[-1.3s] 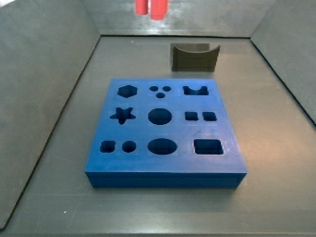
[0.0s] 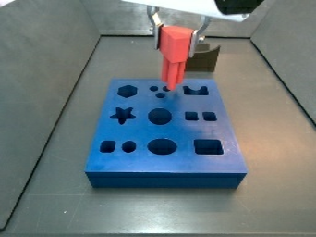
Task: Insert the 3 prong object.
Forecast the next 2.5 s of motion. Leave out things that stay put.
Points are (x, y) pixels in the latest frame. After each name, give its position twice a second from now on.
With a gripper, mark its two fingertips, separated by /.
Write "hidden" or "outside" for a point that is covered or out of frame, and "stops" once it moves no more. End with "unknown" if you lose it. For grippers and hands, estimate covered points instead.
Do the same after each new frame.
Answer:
red three-prong peg: (175, 53) (178, 60) (175, 63) (162, 63) (159, 73) (157, 82)
gripper: (184, 53)/(165, 49) (186, 60)/(167, 55) (182, 63)/(164, 58) (169, 62)/(150, 59) (167, 72)/(149, 69) (165, 85)/(147, 83)

